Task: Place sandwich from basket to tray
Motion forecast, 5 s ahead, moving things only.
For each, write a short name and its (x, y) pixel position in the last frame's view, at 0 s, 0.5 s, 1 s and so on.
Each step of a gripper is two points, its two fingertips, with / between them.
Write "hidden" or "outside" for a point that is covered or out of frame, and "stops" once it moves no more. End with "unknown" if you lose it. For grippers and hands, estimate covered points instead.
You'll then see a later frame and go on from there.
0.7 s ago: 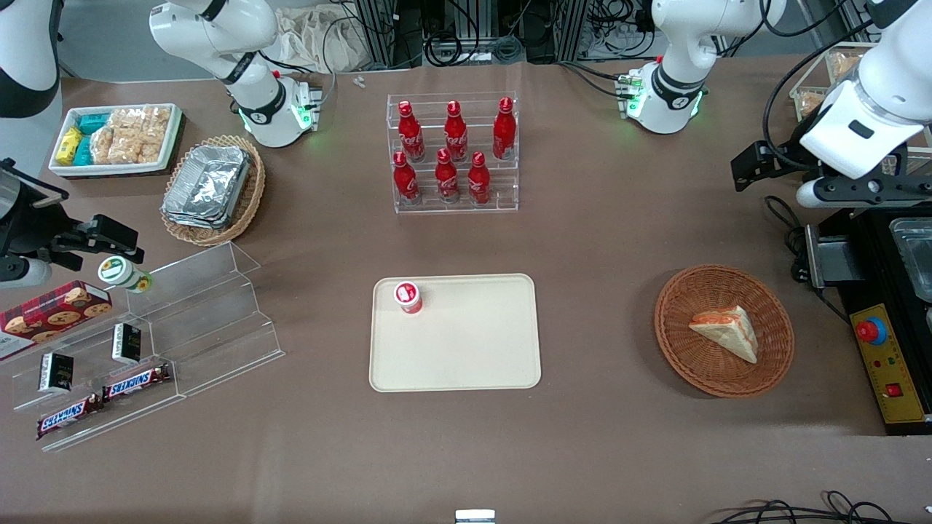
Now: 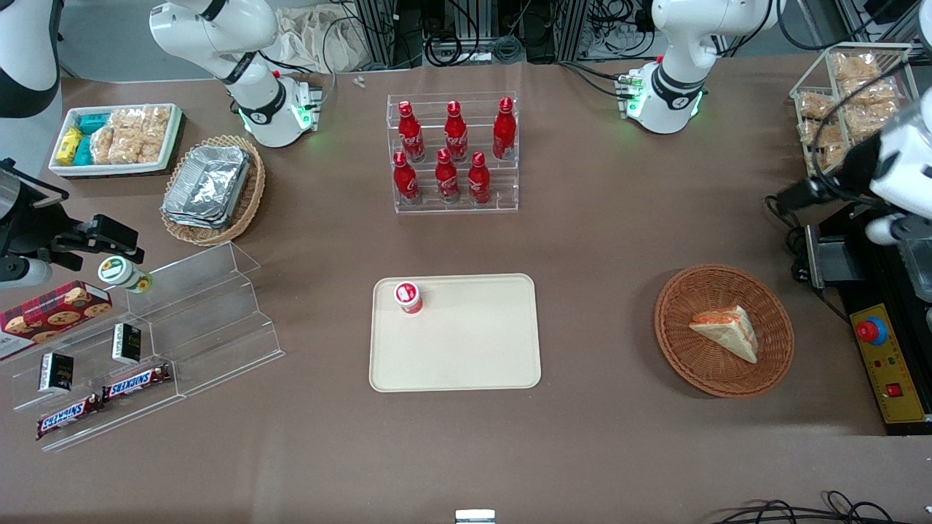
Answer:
triangular sandwich: (730, 330) (730, 330) (730, 330) (730, 330) (730, 330) (730, 330) (737, 321) (744, 310) (673, 303) (564, 327) (523, 324)
gripper: (775, 212)/(831, 200) (798, 290)/(829, 255) (741, 328)/(757, 292) (740, 336)/(754, 300) (741, 337)/(752, 301) (727, 340)/(739, 305) (721, 333)/(726, 319) (740, 313)/(744, 306) (665, 289)/(673, 284) (553, 297)/(562, 296) (517, 301)/(525, 300)

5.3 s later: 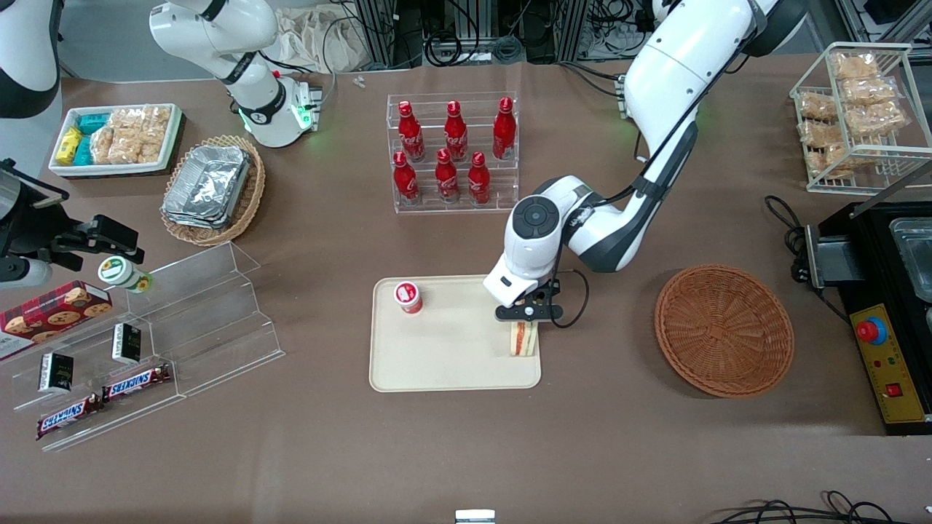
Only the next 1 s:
gripper: (519, 305)/(527, 305) (504, 307)/(539, 305) (561, 288)/(609, 281)

